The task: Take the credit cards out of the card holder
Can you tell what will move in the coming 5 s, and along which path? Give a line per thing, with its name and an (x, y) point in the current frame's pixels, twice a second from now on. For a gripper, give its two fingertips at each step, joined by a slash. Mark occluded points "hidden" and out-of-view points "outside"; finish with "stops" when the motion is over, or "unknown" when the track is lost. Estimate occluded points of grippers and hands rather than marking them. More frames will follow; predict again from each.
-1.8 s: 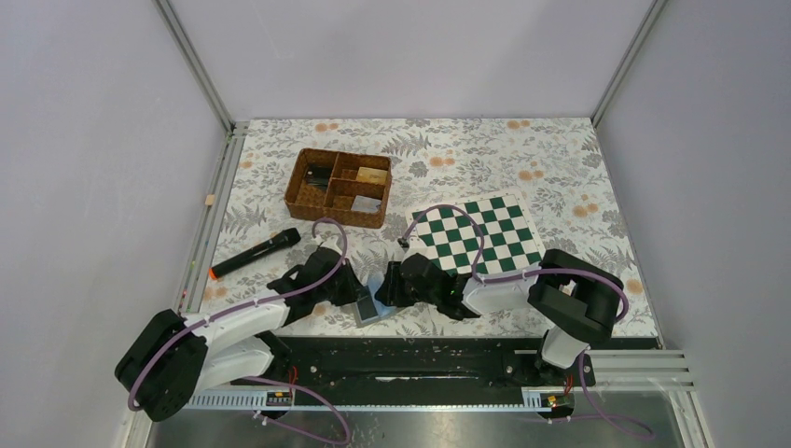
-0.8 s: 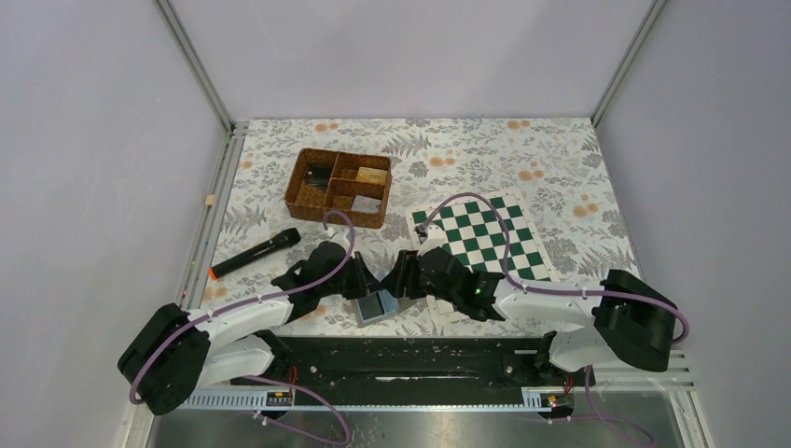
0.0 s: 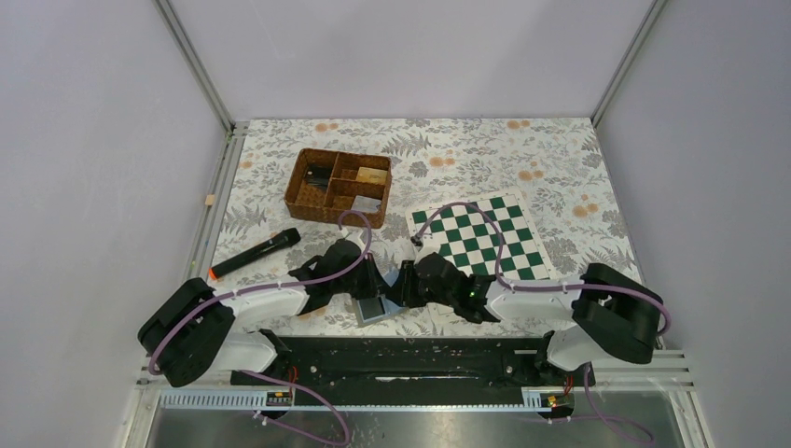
black credit card: (371, 306) (371, 304) (372, 302) (373, 300) (373, 299) (375, 298) (378, 298) (379, 297) (382, 296) (387, 295) (392, 293)
robot's left gripper: (390, 289)/(391, 289) (381, 287)/(383, 286) (366, 302)/(367, 302) (364, 304)/(365, 304) (365, 303)/(366, 303) (366, 303)/(367, 302) (368, 301)/(369, 301) stops

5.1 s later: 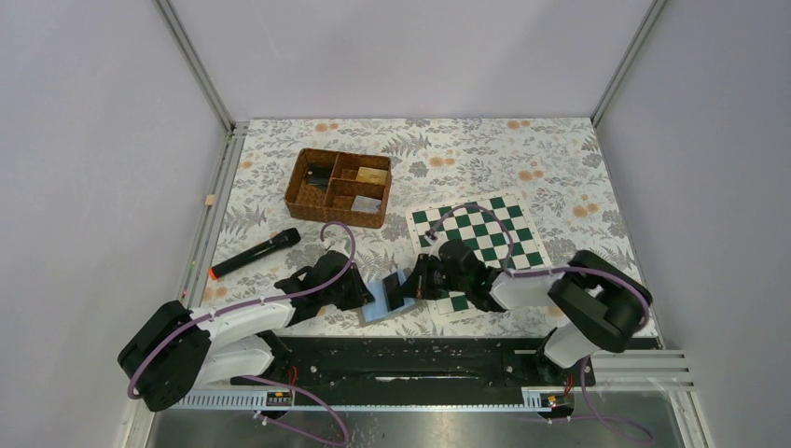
black credit card: (393, 292) (400, 274) (402, 238) (398, 247) (396, 256) (395, 254) (388, 243) (387, 251) (402, 285) (409, 295) (413, 301)
robot's left gripper: (372, 299)/(373, 298) (365, 297)/(368, 296) (362, 259)/(375, 255) (368, 245)/(384, 238) (378, 260)/(390, 254) (388, 256)/(388, 256) (378, 247)/(378, 247) (372, 253)/(372, 253) (391, 283)/(391, 283) (396, 291)/(396, 291) (395, 294)/(395, 294)
robot's right gripper: (397, 292)/(397, 292) (406, 275)/(406, 275) (409, 241)/(409, 241) (409, 249)/(409, 249) (404, 258)/(404, 258) (403, 263)/(404, 258) (412, 273)/(422, 254) (405, 272)/(421, 249) (406, 278)/(411, 262) (396, 291)/(398, 283) (390, 286)/(390, 286)

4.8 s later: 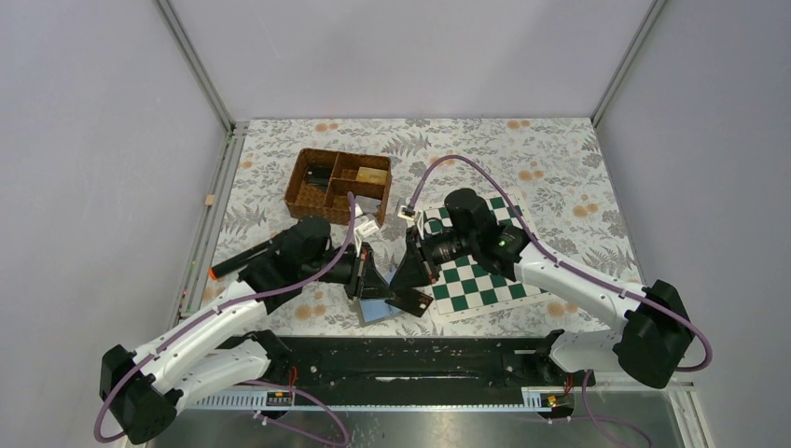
black credit card: (413, 301) (413, 302) (398, 270) (396, 249) (396, 242) (399, 256) (401, 270) (403, 277) (397, 266) (395, 247) (397, 228)
robot's left gripper: (395, 293)/(395, 293) (395, 293)/(395, 293) (367, 254)/(378, 259) (376, 253)/(384, 254) (387, 247)/(390, 246) (393, 254)/(393, 254) (393, 275)/(393, 275) (395, 282)/(395, 282) (386, 268)/(388, 267) (372, 246)/(376, 245) (385, 242)/(386, 241)
robot's right gripper: (390, 286)/(390, 285) (392, 285)/(392, 285) (391, 246)/(391, 246) (401, 215)/(401, 215) (403, 215)/(403, 215) (403, 221)/(406, 224) (406, 236)/(407, 235) (408, 258)/(410, 257) (404, 260)/(404, 260) (404, 229)/(404, 229) (407, 222)/(407, 222)

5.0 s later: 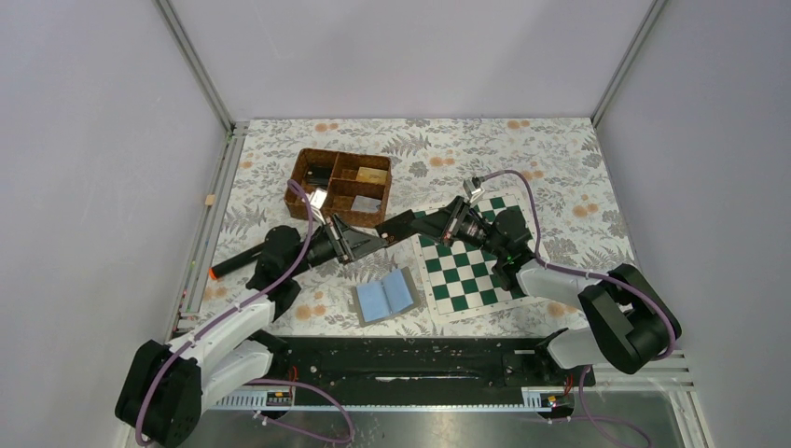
black credit card: (397, 228) (397, 228) (378, 211) (359, 193) (315, 178) stops
robot's left gripper: (385, 241)/(386, 240) (385, 237)/(386, 236) (383, 237)/(383, 237) (347, 196)/(347, 196) (302, 178)/(302, 178) (301, 173)/(301, 173) (303, 169)/(303, 169) (309, 171)/(309, 171) (309, 169)/(310, 169) (303, 166)/(314, 163) (300, 145)/(309, 141)
robot's right gripper: (408, 222)/(408, 222) (408, 222)/(408, 222) (408, 222)/(409, 226) (417, 235)/(426, 237) (423, 263)/(437, 263) (418, 257)/(435, 256) (410, 249)/(428, 250) (407, 248)/(426, 249) stops

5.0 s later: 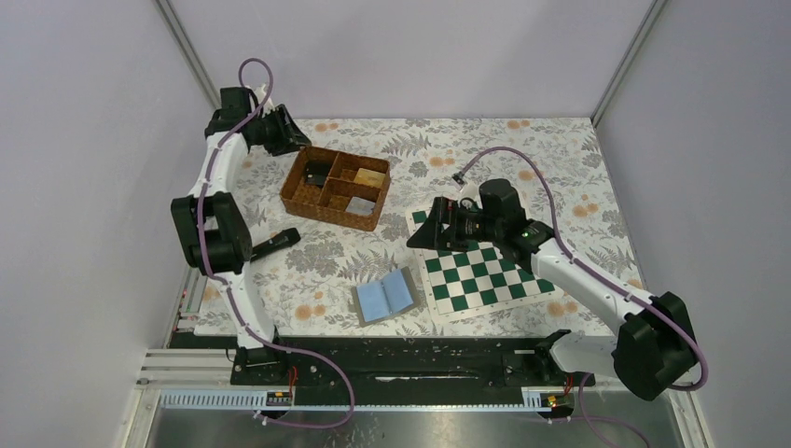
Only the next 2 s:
robot's left gripper: (300, 146)/(309, 141) (317, 186)/(326, 182) (353, 279)/(364, 279) (337, 260)/(363, 270) (321, 257)/(349, 266)
robot's right gripper: (408, 243)/(427, 245) (425, 253)/(447, 252) (432, 279)/(455, 280) (470, 261)/(499, 255) (496, 267)/(527, 264)

